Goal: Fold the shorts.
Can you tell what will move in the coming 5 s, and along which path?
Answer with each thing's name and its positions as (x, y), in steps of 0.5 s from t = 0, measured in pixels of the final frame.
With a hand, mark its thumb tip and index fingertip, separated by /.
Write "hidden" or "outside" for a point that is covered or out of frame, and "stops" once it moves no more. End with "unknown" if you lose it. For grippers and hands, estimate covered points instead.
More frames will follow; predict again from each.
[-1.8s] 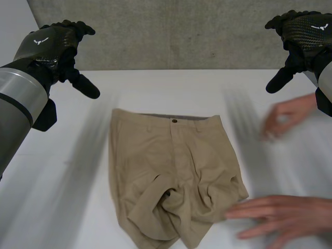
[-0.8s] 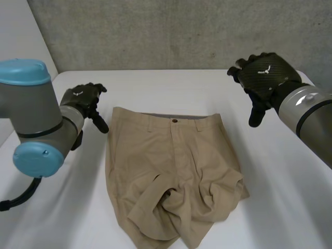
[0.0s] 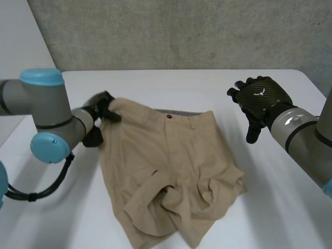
khaki shorts: (167, 168) (115, 83) (127, 78) (146, 103) (165, 129) (184, 155) (176, 151) (169, 147) (162, 147) stops
left robot hand: (119, 119)/(115, 101) outside outside outside outside (173, 184)/(186, 129) (153, 159)/(159, 123) (132, 135)/(132, 117) (110, 129)/(111, 102) (120, 150)/(127, 104) (130, 186)/(139, 140)
right robot hand: (251, 142)/(228, 93) (252, 134)/(233, 85) (257, 129)/(240, 79) (261, 128)/(239, 84) (265, 128)/(239, 90) (269, 127)/(238, 95) (256, 127)/(235, 104) (243, 128)/(232, 112) (209, 149)/(195, 117) (244, 163)/(221, 127) (249, 166)/(228, 139)

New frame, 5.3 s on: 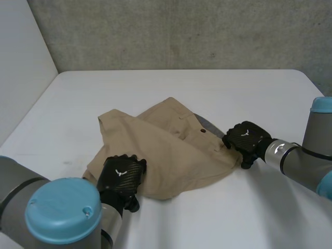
khaki shorts: (161, 150) (162, 149) (164, 147) (165, 146) (168, 132) (178, 124) (189, 104) (189, 8) (174, 118) (170, 156) (165, 176)
left robot hand: (135, 209)/(145, 166) (133, 194)/(140, 161) (134, 191)/(141, 157) (134, 188)/(140, 160) (121, 143)/(124, 124) (102, 93)/(103, 75) (99, 105)/(100, 91) outside (112, 148)/(117, 136) (95, 200)/(104, 186) (104, 174)/(123, 136)
right robot hand: (244, 167)/(227, 146) (242, 158)/(229, 144) (244, 150)/(235, 139) (245, 149)/(237, 137) (260, 118)/(253, 105) (278, 82)/(268, 66) (267, 99)/(254, 85) outside (239, 146)/(225, 127) (262, 189)/(239, 171) (253, 197)/(232, 183)

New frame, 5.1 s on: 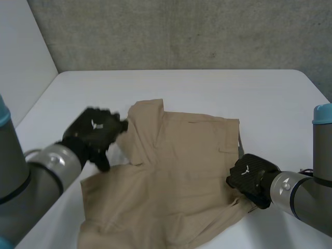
khaki shorts: (164, 180) (164, 180) (163, 180) (161, 178) (161, 166) (160, 156) (159, 158) (159, 158) (159, 157) (159, 155) (164, 142)
left robot hand: (106, 169)/(127, 126) (121, 138)/(133, 112) (123, 140)/(133, 125) (99, 156)/(109, 141) (114, 190)/(126, 162) (126, 218)/(139, 181) (126, 224)/(133, 190) (125, 215)/(130, 188) (117, 211)/(124, 187) (119, 224)/(128, 189) (116, 162)/(122, 139)
right robot hand: (251, 199)/(231, 185) (250, 199)/(229, 185) (250, 198)/(230, 182) (249, 197)/(229, 181) (240, 166)/(228, 151) (232, 141)/(226, 128) (229, 145)/(223, 131) (228, 145)/(222, 131) (229, 141)/(222, 127) (230, 139)/(224, 125) (230, 122)/(224, 105)

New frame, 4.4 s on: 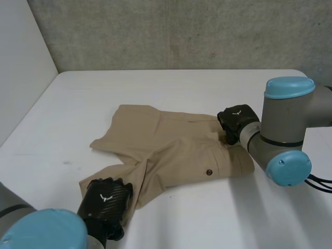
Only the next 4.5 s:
khaki shorts: (158, 157) (163, 144) (168, 132) (169, 129) (170, 131) (174, 131) (176, 134) (175, 139) (173, 145) (176, 146)
left robot hand: (119, 237)/(130, 199) (117, 175)/(123, 149) (114, 113)/(117, 99) (120, 94)/(124, 62) (120, 115)/(126, 73) (116, 136)/(119, 97) (118, 133)/(120, 91) (126, 122)/(130, 75) (134, 112)/(140, 60) (153, 164)/(154, 124)
right robot hand: (230, 143)/(224, 129) (230, 125)/(224, 109) (231, 108)/(225, 90) (233, 100)/(226, 67) (237, 132)/(227, 96) (247, 147)/(242, 126) (239, 135)/(234, 113) (215, 124)/(206, 87) (191, 113)/(178, 62) (198, 150)/(188, 115)

